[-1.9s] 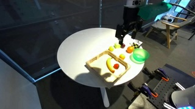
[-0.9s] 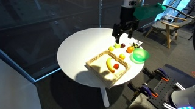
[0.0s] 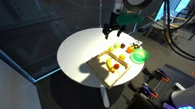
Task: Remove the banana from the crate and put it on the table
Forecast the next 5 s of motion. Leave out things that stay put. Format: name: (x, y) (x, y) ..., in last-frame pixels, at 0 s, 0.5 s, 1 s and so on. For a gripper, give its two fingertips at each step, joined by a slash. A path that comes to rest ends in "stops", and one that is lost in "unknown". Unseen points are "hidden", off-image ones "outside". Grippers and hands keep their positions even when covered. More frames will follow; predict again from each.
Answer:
gripper: (118, 36)/(107, 39) (117, 40)/(106, 41) (117, 45)/(106, 45) (118, 46)/(107, 46) (118, 46)/(107, 46) (118, 50)/(107, 51) (115, 55)/(106, 55) (117, 58)/(107, 59) (119, 60)/(109, 60) stops

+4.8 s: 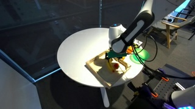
yellow banana: (110, 65) (110, 65) (110, 65) (110, 65) (110, 65) (112, 65) (113, 65) (113, 63) (114, 59) (116, 55) (118, 51)
gripper: (118, 61)/(109, 62) (118, 61)/(109, 62) (118, 61)/(109, 61) (117, 60)/(108, 60) (117, 61)/(108, 61) (116, 62)/(109, 62) (114, 62)/(110, 62) (114, 60)/(110, 60) (116, 55)/(111, 56) (118, 52)/(114, 52) (120, 49)/(116, 49)

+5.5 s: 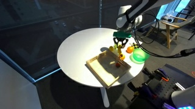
gripper: (122, 48)/(118, 47) (122, 46)/(119, 45) (123, 47)/(120, 46) (126, 46)/(118, 45) (124, 47)/(115, 46) (122, 48)/(113, 48) (123, 48)/(113, 50) (121, 45)/(113, 49) (119, 43)/(111, 47) (119, 43)/(110, 47) (121, 42)/(111, 45)

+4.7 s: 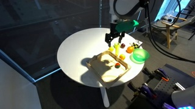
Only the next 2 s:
gripper: (120, 43)/(110, 47) (121, 41)/(111, 45) (122, 39)/(111, 43) stops

